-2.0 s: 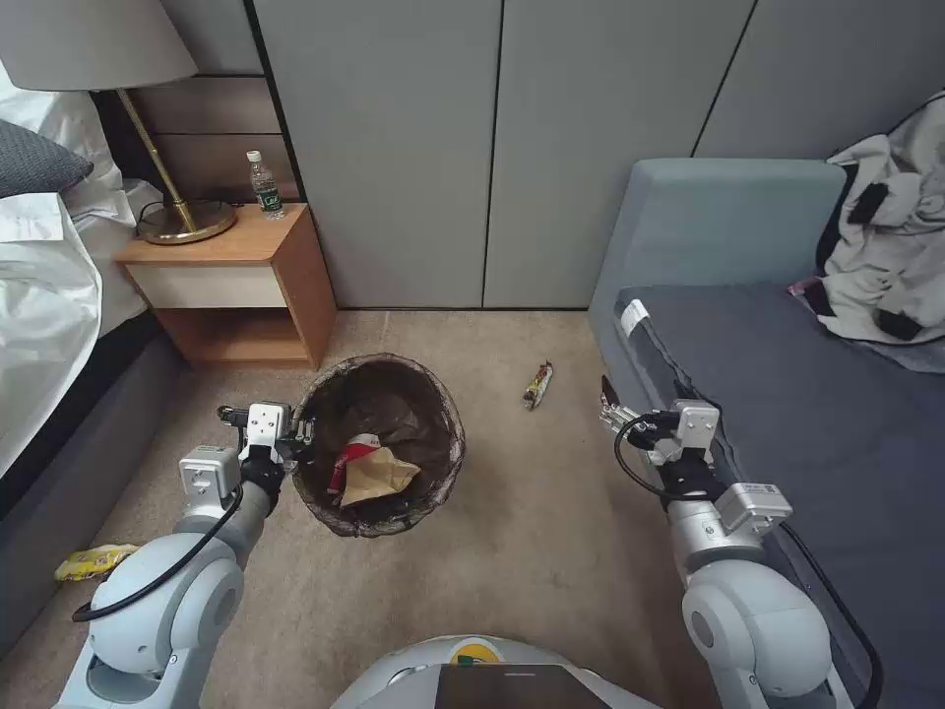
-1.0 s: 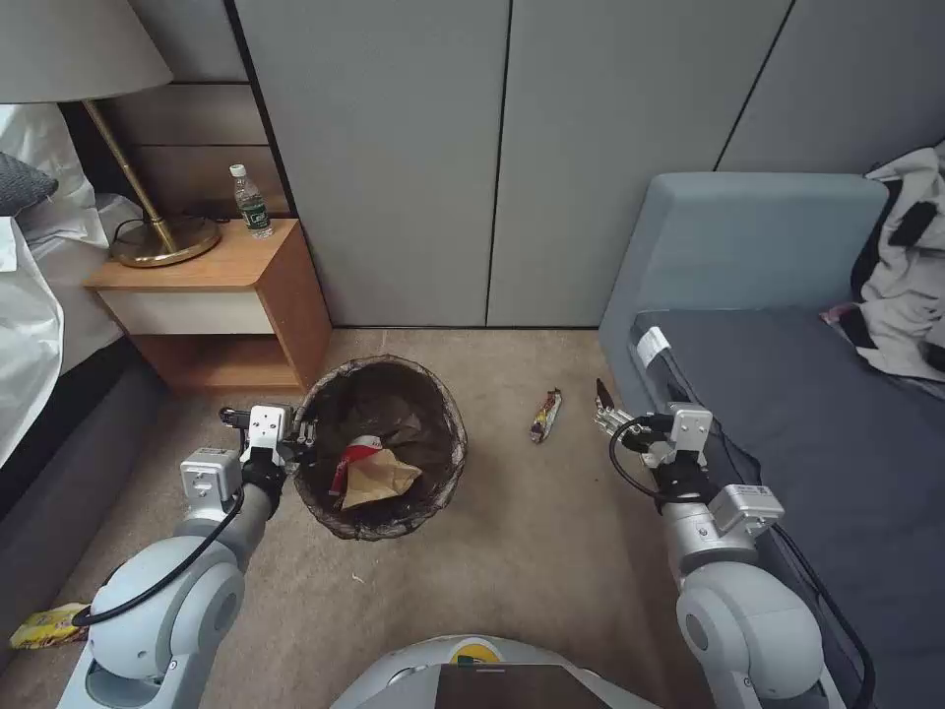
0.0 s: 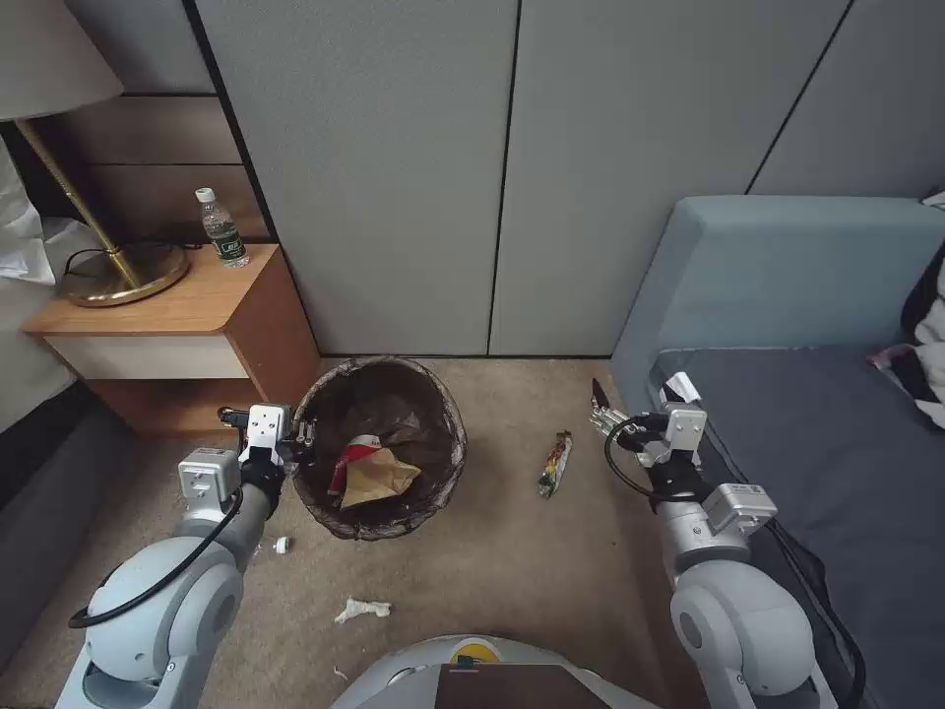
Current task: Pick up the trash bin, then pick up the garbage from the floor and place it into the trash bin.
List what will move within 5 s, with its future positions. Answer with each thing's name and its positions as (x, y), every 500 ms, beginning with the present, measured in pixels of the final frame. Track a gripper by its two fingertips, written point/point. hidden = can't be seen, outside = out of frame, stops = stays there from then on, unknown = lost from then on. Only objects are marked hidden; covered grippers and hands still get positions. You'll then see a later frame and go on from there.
brown and gold foil snack wrapper: (555, 464) (559, 483) (561, 496) stops
clear plastic bottle with green label: (241, 549) (232, 576) (226, 594) stops
robot's right gripper: (662, 387)/(596, 382) (662, 388)/(596, 382) (648, 398)/(585, 392) (606, 409)/(552, 401) (576, 431)/(528, 422) (569, 454)/(524, 443) (576, 462)/(533, 449) (585, 478)/(543, 463) (584, 489)/(543, 475) (586, 497)/(545, 482) (580, 495)/(550, 485)

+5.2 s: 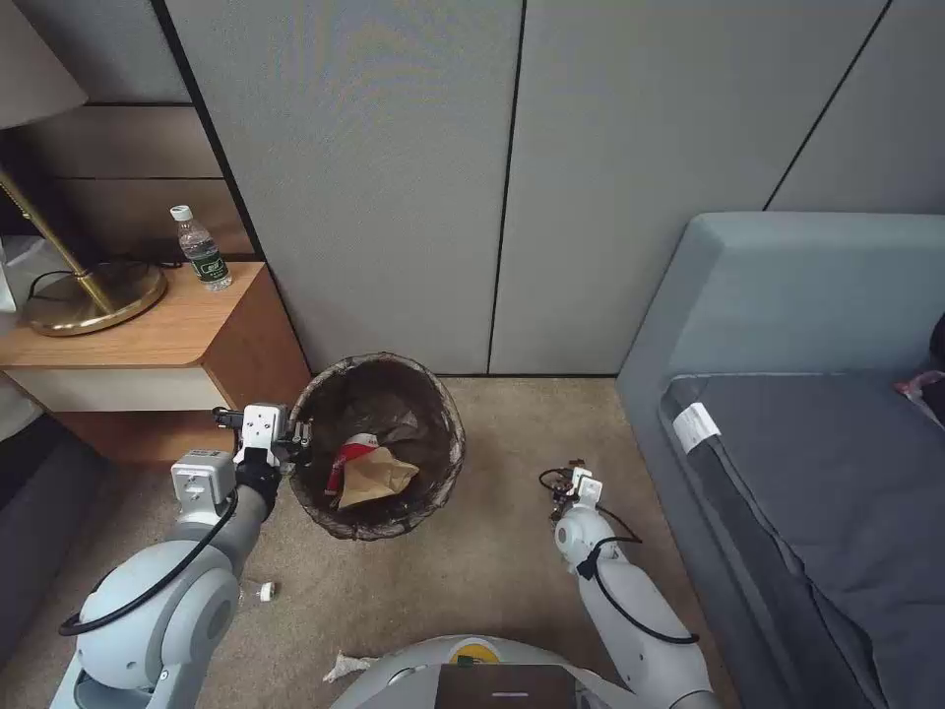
brown and gold foil snack wrapper: (564, 495) (568, 486) (582, 437) (575, 359) (506, 362) (442, 371) (404, 400) (395, 427) (383, 445) (379, 447) (375, 450)
robot's right gripper: (577, 494)/(555, 487) (567, 492)/(566, 491) (582, 425)/(581, 425) (571, 329)/(571, 329) (495, 316)/(495, 316) (432, 356)/(432, 357) (389, 387)/(389, 387) (381, 415)/(379, 416) (392, 410)/(360, 431) (413, 384)/(357, 418) (472, 320)/(414, 350)

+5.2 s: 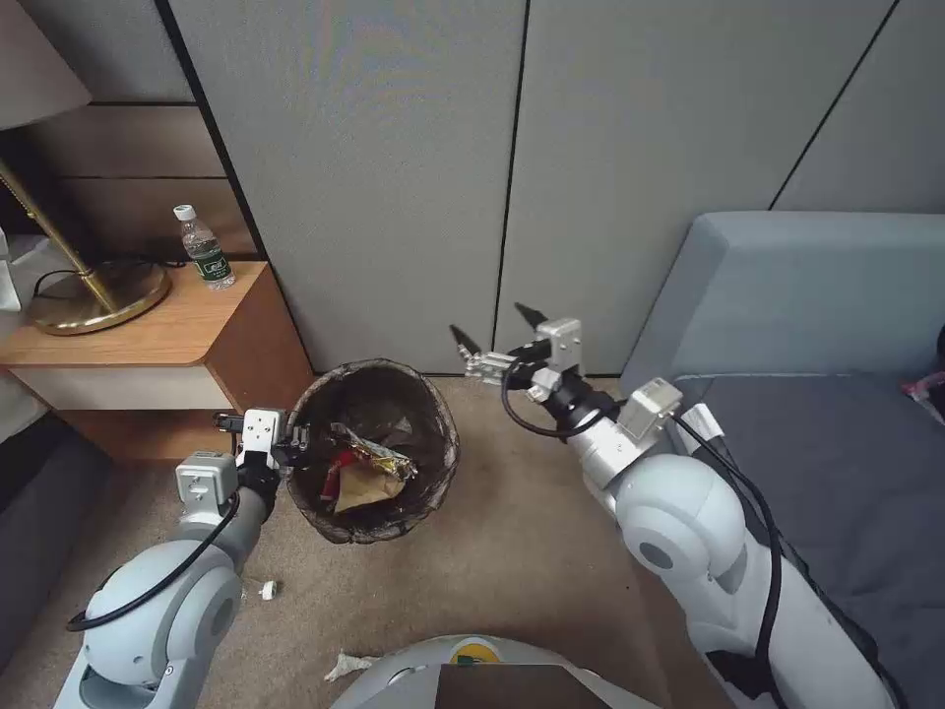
clear plastic bottle with green label: (226, 594) (226, 594) (226, 594) (235, 586) (250, 574) (276, 551) (298, 535) hidden hidden hidden (443, 481)
robot's right gripper: (522, 307)/(462, 328) (654, 342)/(583, 347) (685, 391)/(612, 393) (681, 403)/(608, 403) (678, 404)/(605, 403) (671, 403)/(600, 402) (668, 403)/(597, 401) (666, 402)/(595, 401) stops

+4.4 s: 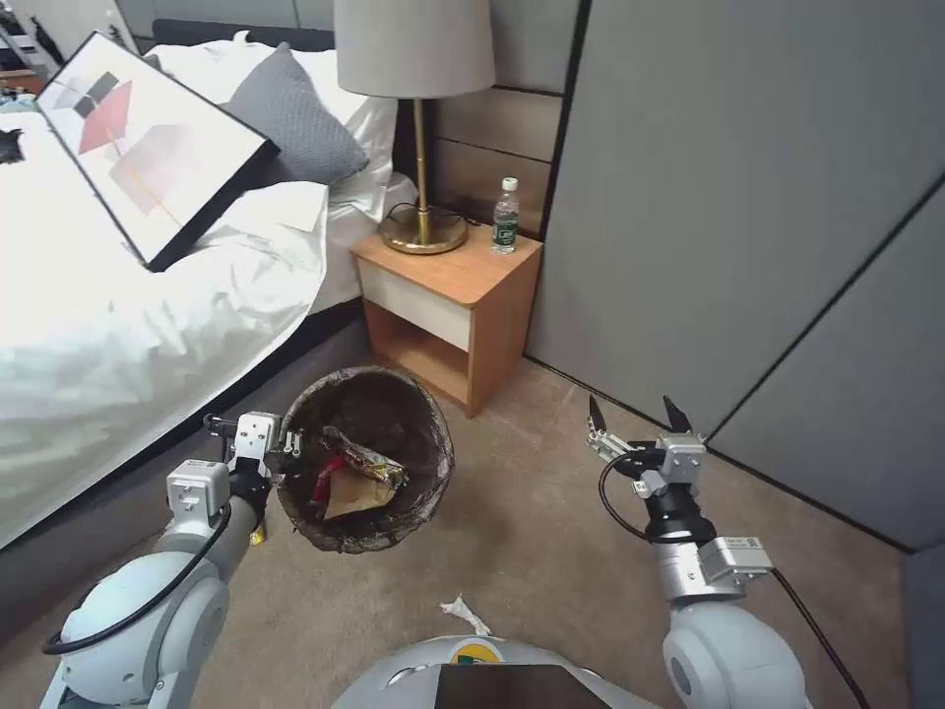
clear plastic bottle with green label: hidden (435, 481) (474, 481) (505, 485) (513, 487) (521, 490) stops
robot's left gripper: (304, 409)/(306, 409) (306, 411)/(308, 411) (306, 412)/(308, 412) (305, 410)/(307, 410) (302, 409)/(304, 409) (290, 410)/(292, 411) (285, 413)/(287, 413) stops
robot's right gripper: (662, 401)/(593, 400) (659, 401)/(590, 400) (655, 401)/(587, 400) (654, 402)/(587, 400) (648, 397)/(583, 395) (598, 392)/(544, 396) (548, 420)/(504, 430) (533, 440)/(495, 451) (539, 458)/(501, 465) (534, 463)/(497, 470) (535, 470)/(498, 477)

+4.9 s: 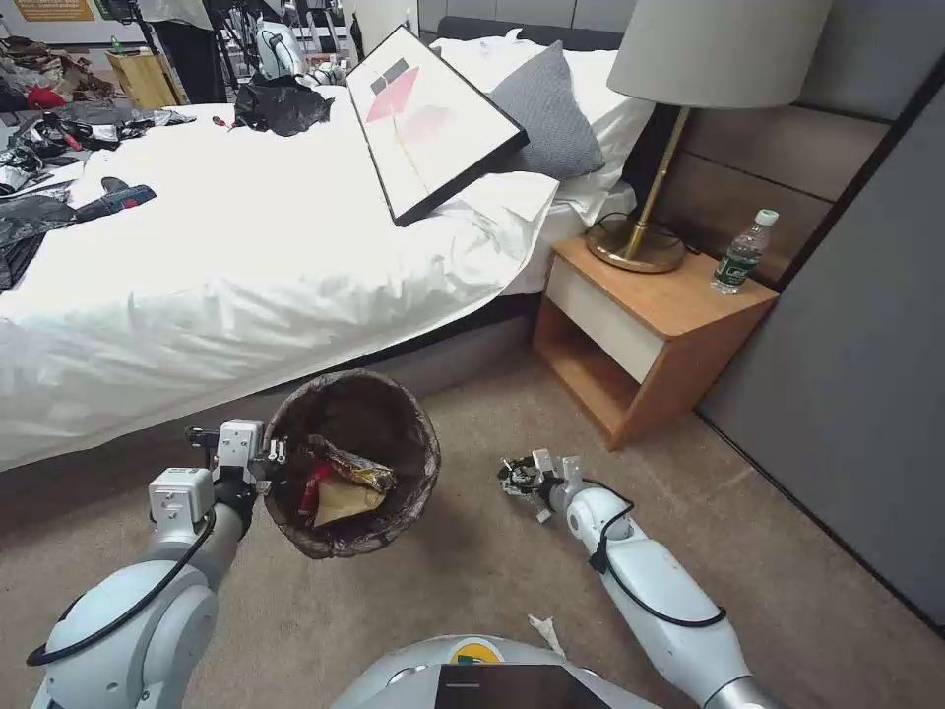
clear plastic bottle with green label: (523, 490) (523, 490) (524, 489) (528, 466) (538, 417) (531, 364) (466, 361) (407, 393) (380, 414) (378, 443) (366, 462)
robot's right gripper: (533, 468)/(497, 476) (538, 476)/(502, 483) (533, 480)/(505, 486) (525, 484)/(513, 486) (536, 421)/(524, 422) (537, 356)/(522, 361) (483, 341)/(466, 350) (413, 384)/(397, 399) (384, 410)/(368, 425) (383, 413)/(356, 438) (401, 400)/(349, 446)

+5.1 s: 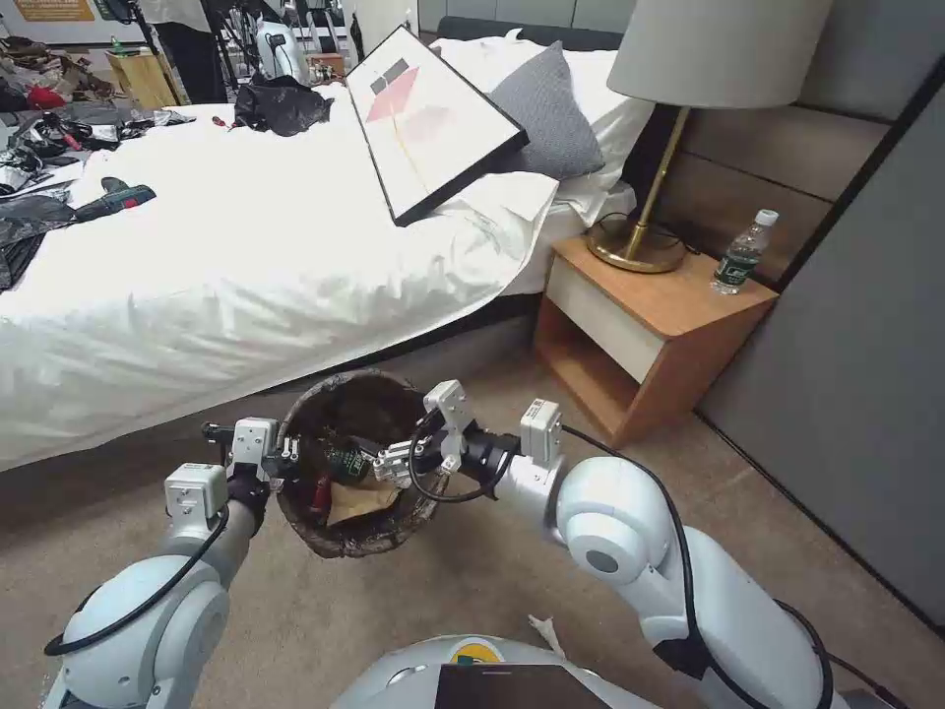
robot's right gripper: (405, 397)/(352, 443) (447, 341)/(392, 382) (592, 316)/(529, 335) (669, 357)/(596, 364) (669, 387)/(597, 390) (667, 394)/(595, 396) (669, 395)/(597, 395) (667, 395)/(596, 395) (671, 396)/(600, 394) (684, 394)/(611, 390) (692, 394)/(619, 388)

